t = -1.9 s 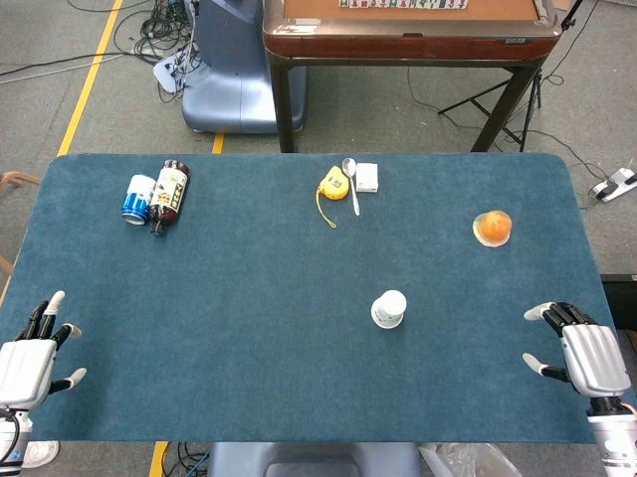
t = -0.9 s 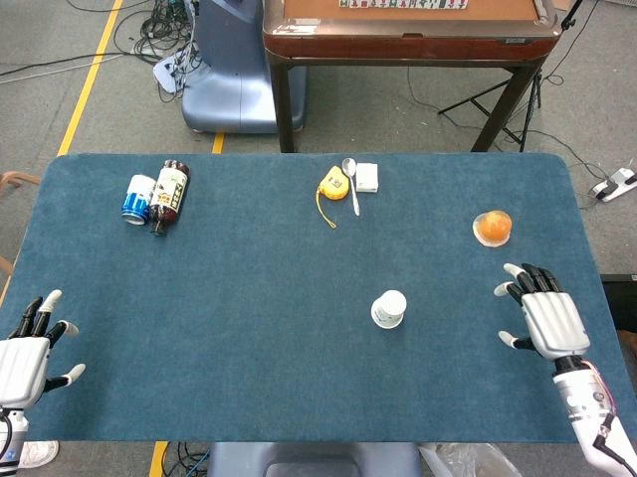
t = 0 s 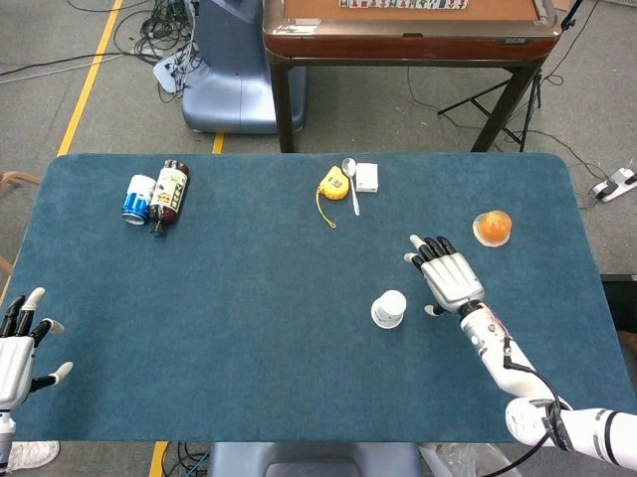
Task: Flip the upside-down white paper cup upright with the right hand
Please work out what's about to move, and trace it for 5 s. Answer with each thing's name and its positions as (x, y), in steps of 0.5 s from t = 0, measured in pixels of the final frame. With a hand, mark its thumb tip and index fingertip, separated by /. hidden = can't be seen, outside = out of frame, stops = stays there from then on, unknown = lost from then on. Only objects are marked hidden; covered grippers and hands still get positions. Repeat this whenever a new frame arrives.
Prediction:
white paper cup: (389, 309) (389, 309) (389, 309) (391, 310) (396, 307) (415, 300) (424, 299) (423, 298) (427, 299) (446, 297) (450, 294)
right robot hand: (427, 308)/(406, 258) (407, 320)/(380, 273) (395, 327)/(372, 288) (396, 325)/(380, 291) (401, 320)/(391, 291) (419, 314)/(419, 285) (427, 313)/(431, 286) (425, 311)/(431, 285) (430, 315)/(432, 283) (442, 319)/(445, 277) (452, 315)/(457, 270)

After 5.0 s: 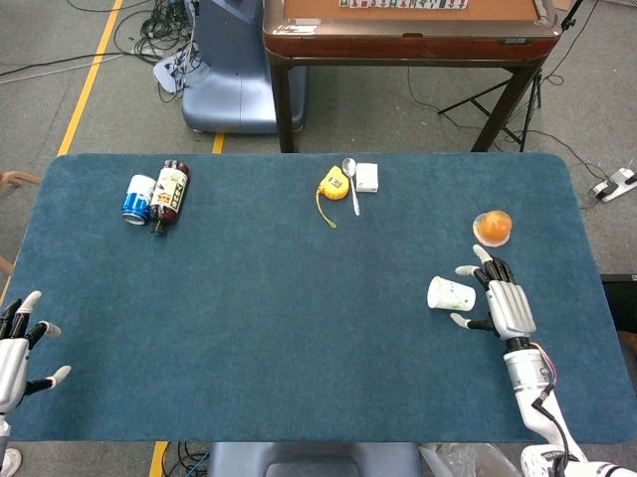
white paper cup: (450, 294) (450, 294) (450, 294) (450, 294) (450, 294) (446, 295) (438, 294) (441, 302) (441, 306) (445, 305) (460, 303)
right robot hand: (452, 315)/(457, 270) (463, 312)/(471, 270) (449, 311)/(457, 271) (442, 313)/(449, 274) (436, 313)/(442, 278) (433, 308)/(439, 282) (428, 306)/(432, 280) (431, 313)/(440, 286) (431, 318)/(443, 289) (432, 318)/(445, 287) (441, 320)/(459, 273)

